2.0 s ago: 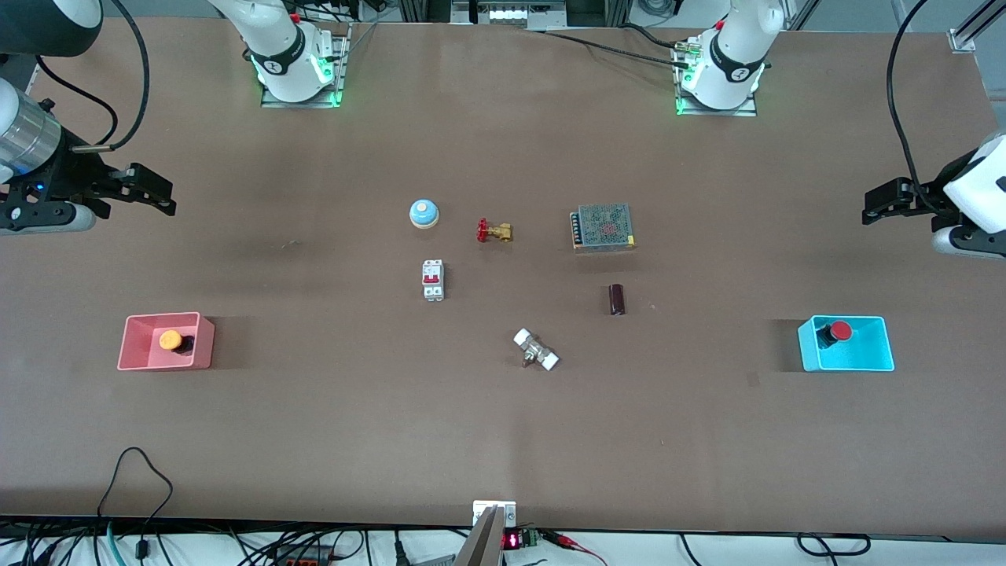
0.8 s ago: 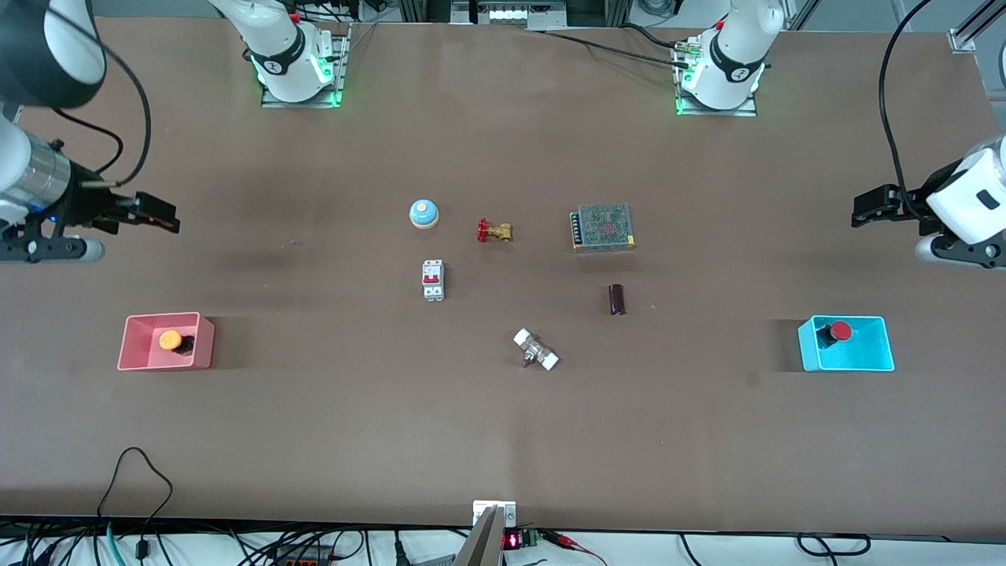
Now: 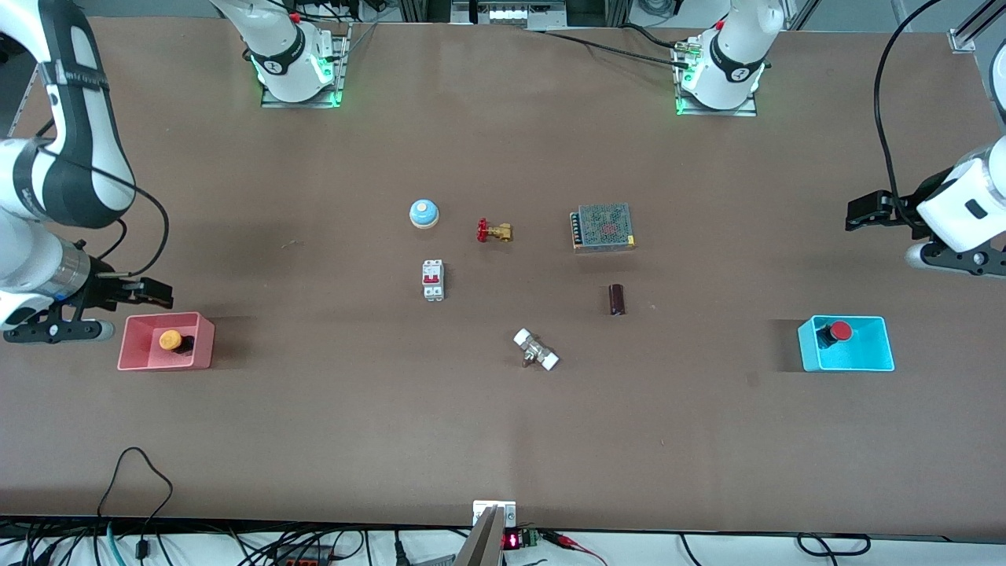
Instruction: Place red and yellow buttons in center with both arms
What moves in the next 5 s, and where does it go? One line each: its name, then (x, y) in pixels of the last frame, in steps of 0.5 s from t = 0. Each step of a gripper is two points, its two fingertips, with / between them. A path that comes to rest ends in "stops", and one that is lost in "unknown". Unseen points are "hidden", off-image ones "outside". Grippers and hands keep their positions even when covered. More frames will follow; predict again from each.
red push button: (835, 333) (835, 333) (835, 333) (835, 333) (835, 333) (835, 333) (835, 333) (835, 333) (835, 333) (838, 329) (786, 309)
robot's left gripper: (849, 225)/(910, 233) (857, 226)/(919, 234) (865, 224)/(930, 232) (869, 224)/(934, 231) (857, 229)/(919, 236) (847, 295)/(901, 298) (848, 335)/(896, 339) (822, 331)/(864, 335) (820, 329)/(847, 331) (849, 326)/(867, 330) (777, 299)/(796, 304)
robot's right gripper: (116, 306)/(168, 304) (118, 333)/(167, 327) (131, 344)/(178, 338) (132, 345)/(179, 340) (138, 344)/(183, 340) (142, 344)/(187, 340) (147, 345)/(187, 341) (153, 345)/(186, 341) stops

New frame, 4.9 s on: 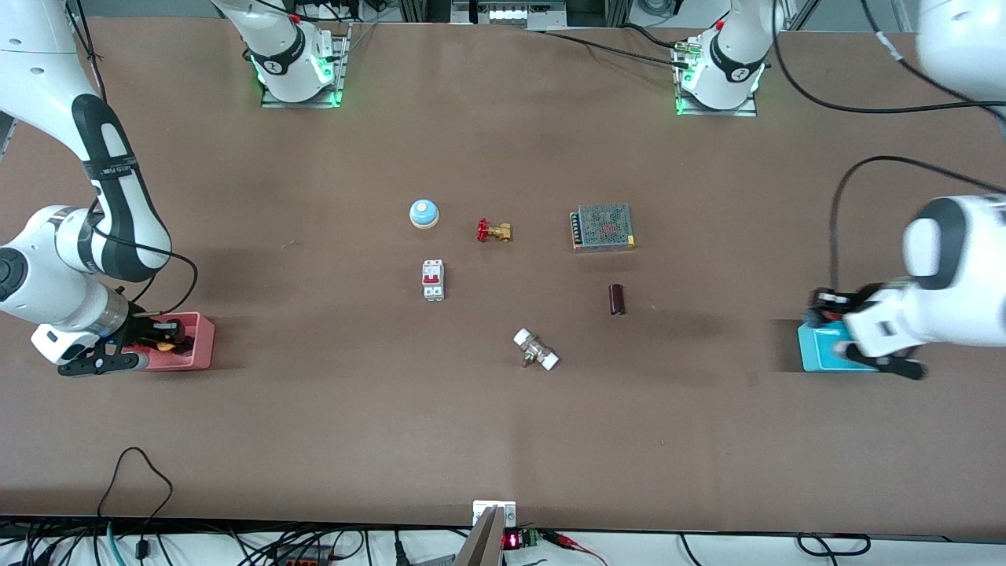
yellow push button: (174, 341) (157, 327) (246, 314) (333, 302) (355, 303) stops
red push button: (820, 313) (695, 300) stops
robot's left gripper: (813, 304)/(831, 309) (696, 297)/(713, 301) (677, 293)/(703, 299) (715, 297)/(763, 303) (805, 278)/(866, 285) (851, 248)/(917, 255) (853, 218)/(919, 223) stops
robot's right gripper: (160, 345)/(181, 343) (140, 329)/(161, 326) (229, 302)/(251, 302) (321, 304)/(341, 306) (343, 306)/(362, 307) (339, 306)/(368, 308) (304, 313)/(348, 318) (185, 277)/(238, 278) (82, 220)/(143, 225) (95, 213)/(153, 217) (102, 213)/(160, 217)

